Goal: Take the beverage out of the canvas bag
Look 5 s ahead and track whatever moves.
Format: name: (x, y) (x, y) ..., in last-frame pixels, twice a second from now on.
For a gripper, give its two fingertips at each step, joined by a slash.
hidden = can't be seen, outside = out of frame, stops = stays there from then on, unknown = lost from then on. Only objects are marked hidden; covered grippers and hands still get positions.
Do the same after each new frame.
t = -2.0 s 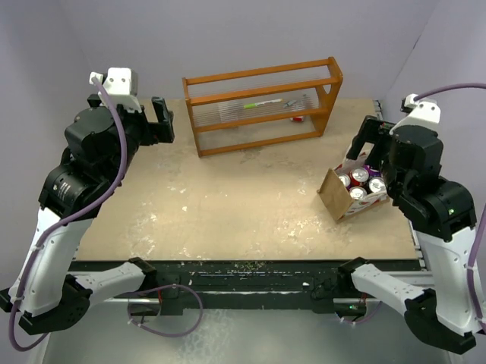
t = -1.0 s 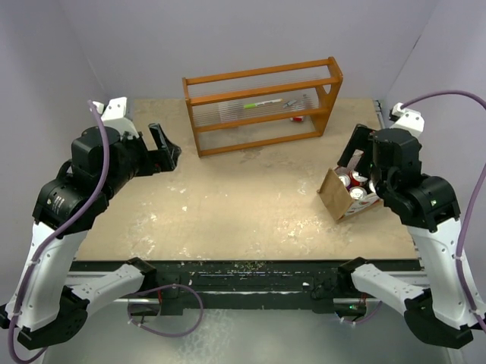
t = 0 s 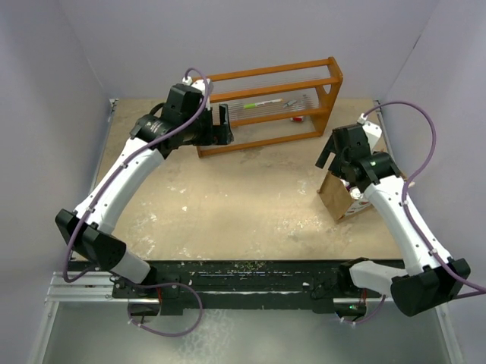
brown canvas bag: (358, 190) (358, 190) (358, 190) (358, 190) (358, 190) (357, 191) (339, 199) (322, 203) (317, 205) stops
red cola can: hidden (358, 178) (357, 178) (356, 178) (356, 178) (353, 179) (337, 189) hidden hidden (307, 199) (307, 199)
red cola can: (356, 196) (356, 196) (356, 196) (356, 196) (356, 196) (356, 197) (344, 202) (331, 210) (325, 216) stops
silver-topped red can: (342, 183) (342, 183) (342, 183) (342, 183) (342, 183) (340, 184) (326, 197) (312, 209) (305, 217) stops
robot's left gripper: (205, 138)/(232, 138) (209, 119)/(236, 123) (207, 118)/(234, 123) (209, 119)/(236, 123) (212, 116)/(239, 121) (218, 122)/(245, 124) (217, 135)/(243, 134) (206, 152)/(231, 149) (204, 169)/(227, 166) (197, 187)/(219, 185) (199, 188)/(221, 185)
robot's right gripper: (325, 163)/(353, 175) (332, 159)/(356, 174) (328, 158)/(344, 168) (328, 157)/(340, 164) (334, 164)/(335, 165) (328, 168)/(328, 168) (305, 187)/(305, 187) (288, 205)/(288, 205) (281, 200)/(295, 199) (305, 197)/(325, 199) (314, 196)/(336, 204)

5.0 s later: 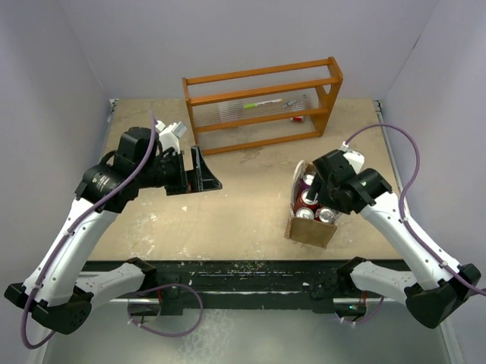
black and yellow can: hidden hidden hidden hidden (327, 198) (327, 197) (328, 195) (329, 191) (328, 184) (325, 173) (310, 144)
robot's left gripper: (199, 188)/(221, 185) (204, 187)/(227, 183) (205, 184)/(228, 180) (206, 183)/(229, 179) (203, 183)/(226, 179) (198, 188)/(220, 184) (191, 194)/(213, 189) (189, 197)/(212, 192) (190, 197)/(213, 191) stops
robot's right gripper: (314, 196)/(336, 205) (316, 192)/(336, 202) (318, 191)/(338, 203) (320, 189)/(340, 200) (325, 191)/(340, 198) (325, 190)/(341, 196) (325, 186)/(342, 190) (326, 181)/(344, 184) (327, 173)/(345, 176) (329, 164)/(348, 165) (315, 129)/(334, 124)

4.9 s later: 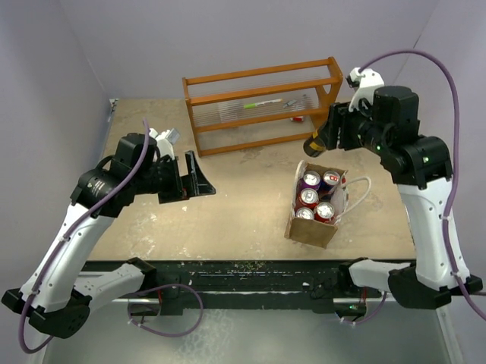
black and yellow can: (318, 143) (258, 153) (247, 168) (241, 172) stops
robot's left gripper: (191, 195)/(214, 190) (181, 173)/(208, 170) (170, 165)/(199, 162) (167, 158)/(198, 155) (166, 157)/(196, 154) (162, 160)/(193, 157) (158, 163)/(188, 161) (179, 182)/(205, 178) (175, 196)/(199, 190) (172, 188)/(198, 182) (177, 182)/(204, 177)
robot's right gripper: (321, 132)/(340, 128) (255, 145)/(270, 137) (241, 172)/(255, 164) (235, 168)/(249, 160) (234, 174)/(247, 166) (234, 176)/(247, 167) (237, 158)/(258, 148) (282, 192)/(304, 189) (304, 196)/(326, 201) (310, 180)/(328, 186) (321, 177)/(338, 182)

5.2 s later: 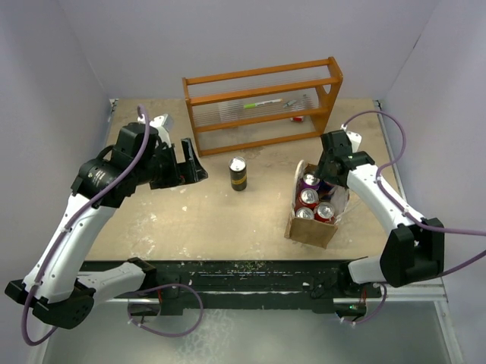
blue and silver Red Bull can: (327, 184) (327, 184) (329, 181) (330, 179) (316, 182) (288, 176) (267, 158) (268, 170) (263, 174) (261, 175) (260, 176)
robot's left gripper: (179, 179)/(206, 174) (180, 177)/(207, 173) (179, 178)/(207, 174) (178, 186)/(204, 181) (177, 197)/(202, 193) (175, 201)/(200, 197) (172, 188)/(199, 187) (174, 178)/(203, 178) (174, 176)/(203, 175) stops
robot's right gripper: (324, 176)/(341, 182) (323, 175)/(340, 180) (324, 176)/(338, 181) (335, 161)/(350, 167) (330, 175)/(343, 184) (296, 163)/(306, 168) (269, 139)/(283, 141) (263, 160)/(277, 159) (260, 162)/(274, 163) (255, 166)/(269, 166) (254, 167)/(269, 167)

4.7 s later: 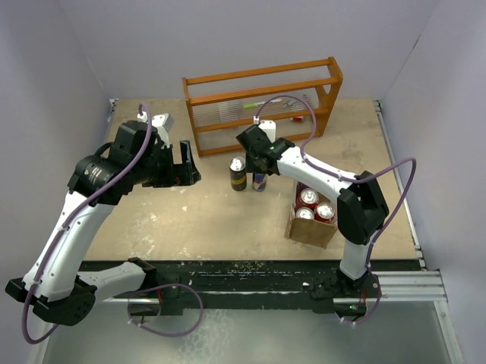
robot's left gripper: (170, 178)/(200, 176) (169, 178)/(198, 176) (166, 183)/(195, 181) (178, 187)/(204, 185) (186, 182)/(213, 179) (191, 176)/(217, 174) (191, 174)/(217, 172) (191, 173)/(218, 170) (190, 174)/(216, 170) (187, 184)/(213, 179) (180, 199)/(204, 193)
robot's right gripper: (254, 168)/(268, 168) (253, 167)/(270, 168) (255, 153)/(279, 155) (291, 170)/(314, 173) (310, 188)/(331, 192) (302, 181)/(324, 183) (302, 182)/(323, 182) (302, 183)/(320, 183) (305, 180)/(323, 180) (313, 174)/(332, 175) (311, 172)/(330, 173)

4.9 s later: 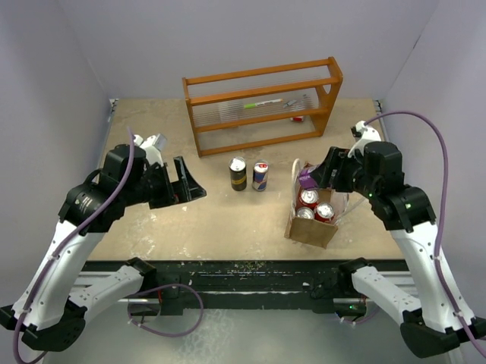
purple Fanta can: (312, 177) (290, 186) (245, 210) (233, 203) (233, 200) (235, 196) stops
robot's left gripper: (181, 197)/(205, 192) (176, 205)/(200, 199) (178, 203)/(203, 197) (175, 198)/(202, 193) (174, 195)/(201, 191) (173, 193)/(201, 190) (172, 194)/(200, 191) (173, 197)/(200, 193) (175, 211)/(199, 206) (173, 215)/(198, 209) (183, 191)/(210, 187)
robot's right gripper: (313, 173)/(332, 174) (290, 184)/(304, 181) (240, 207)/(255, 200) (225, 200)/(242, 193) (225, 199)/(241, 192) (228, 192)/(245, 185) (228, 193)/(245, 187) (224, 179)/(250, 171) (253, 213)/(277, 209) (276, 160)/(308, 161) (314, 175)/(343, 181)

